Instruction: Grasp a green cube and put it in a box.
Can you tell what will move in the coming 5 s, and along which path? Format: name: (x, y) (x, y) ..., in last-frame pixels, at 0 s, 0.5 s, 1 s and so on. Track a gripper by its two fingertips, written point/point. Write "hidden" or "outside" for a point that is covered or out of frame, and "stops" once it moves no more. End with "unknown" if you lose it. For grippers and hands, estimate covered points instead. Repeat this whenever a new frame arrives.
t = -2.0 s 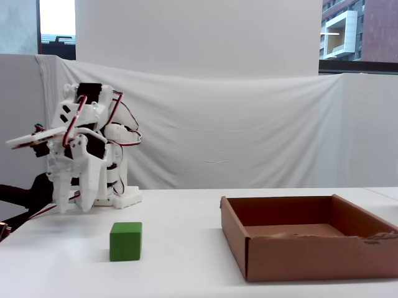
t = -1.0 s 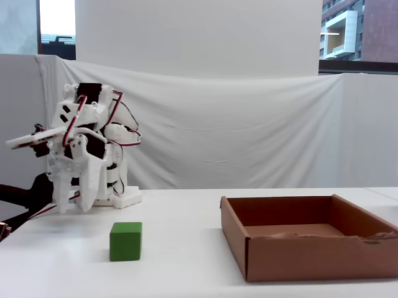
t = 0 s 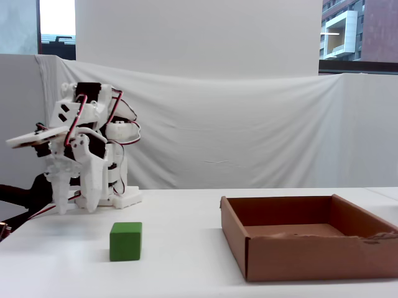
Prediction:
white robot gripper: (62, 214)/(91, 212) (58, 190)/(92, 187) (52, 191)/(87, 189) (66, 197)/(108, 195) (80, 208)/(123, 205) (92, 220)/(135, 218) (103, 231)/(146, 230) (107, 237)/(147, 237) (108, 240)/(145, 240) (112, 231)/(146, 231) (112, 230)/(149, 230)

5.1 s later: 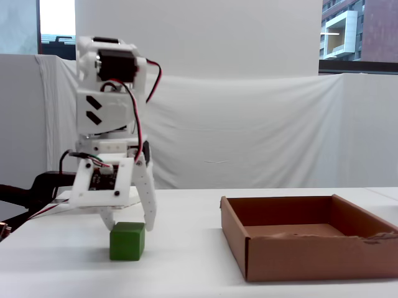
green cube: (127, 241) (125, 241) (125, 240) (129, 229) (135, 202) (160, 183) (205, 184) (239, 195) (249, 214) (249, 224) (249, 224)
white robot gripper: (111, 230)/(149, 230) (108, 235)/(146, 234) (108, 234)/(144, 234) (113, 223)/(148, 222) (119, 196)/(153, 195) (142, 177)/(177, 175) (187, 179)/(221, 174) (224, 191)/(254, 186) (236, 201)/(262, 197) (236, 204)/(262, 200) (227, 196)/(256, 192)

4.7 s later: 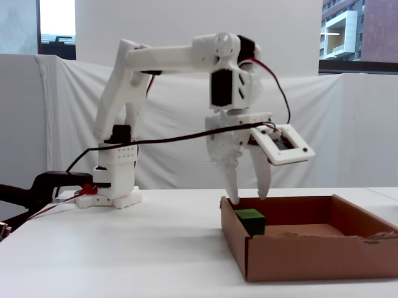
white robot gripper: (235, 204)/(262, 199) (221, 192)/(251, 188) (187, 193)/(218, 189) (139, 202)/(170, 200) (91, 212)/(121, 211) (69, 221)/(99, 220) (70, 220)/(99, 219) (65, 214)/(91, 213) (64, 213)/(90, 212) stops

